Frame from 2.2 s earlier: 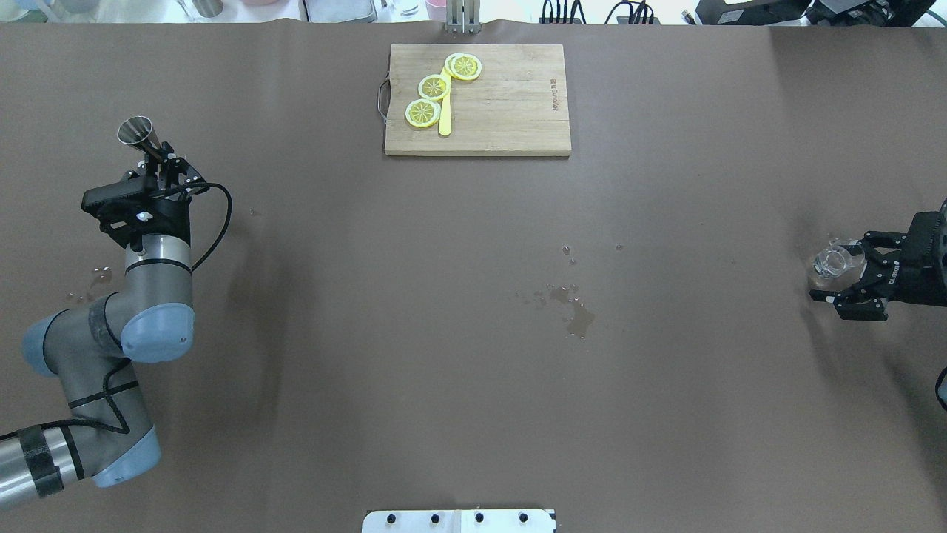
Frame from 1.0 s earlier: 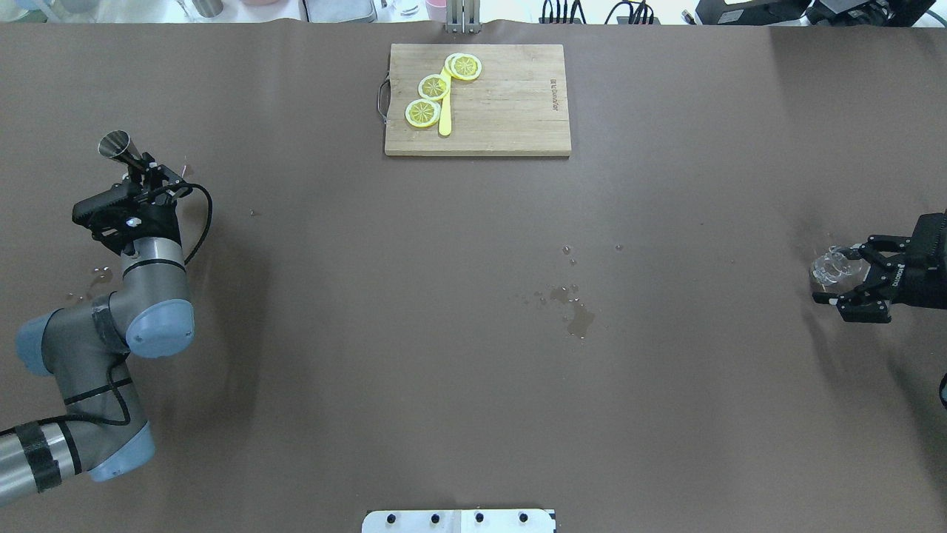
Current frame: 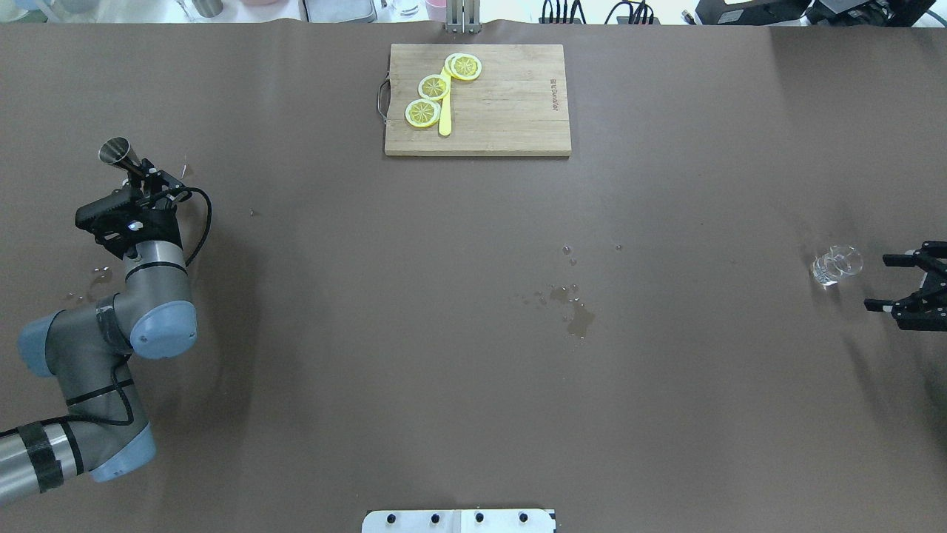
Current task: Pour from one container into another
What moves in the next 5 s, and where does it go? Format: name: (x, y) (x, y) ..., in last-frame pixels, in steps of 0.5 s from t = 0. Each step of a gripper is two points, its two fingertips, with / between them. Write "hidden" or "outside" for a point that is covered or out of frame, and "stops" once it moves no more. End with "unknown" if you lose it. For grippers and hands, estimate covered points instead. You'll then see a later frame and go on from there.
steel double-cone jigger: (136, 169) (141, 172) (149, 179) stops
robot's left gripper: (136, 166)/(147, 162) (138, 168)/(151, 162) (134, 171)/(156, 162) (130, 174)/(163, 160) (121, 178)/(173, 158) (110, 173)/(165, 154) (81, 171)/(140, 153) (57, 155)/(124, 137) (69, 147)/(144, 140) (101, 153)/(178, 155) (183, 170)/(251, 193)
robot's right gripper: (868, 304)/(886, 263) (941, 327)/outside outside outside outside outside outside outside outside outside outside

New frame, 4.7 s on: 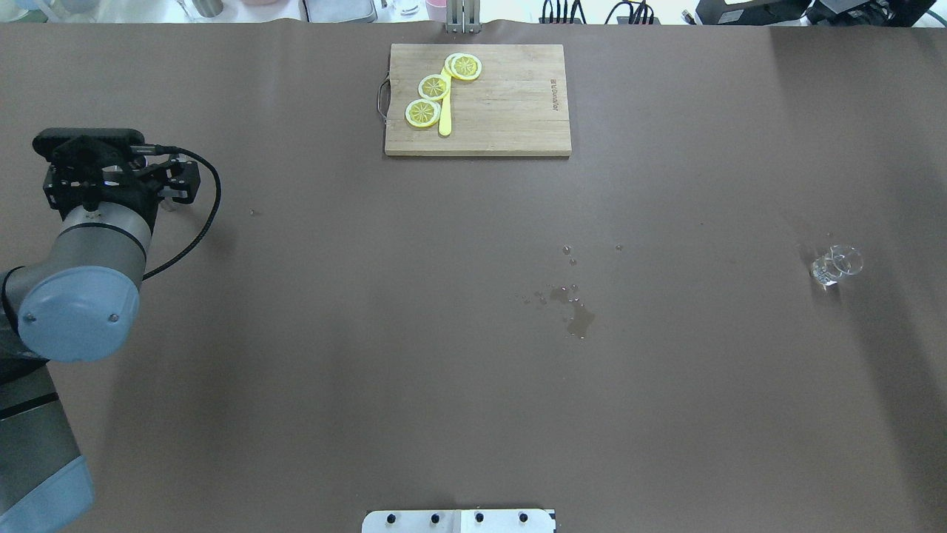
robot's left gripper: (124, 155)/(200, 164) (205, 179)/(269, 207) (194, 160)/(250, 200) (146, 118)/(196, 160) (50, 107)/(99, 145) outside/(6, 159) outside outside outside outside outside

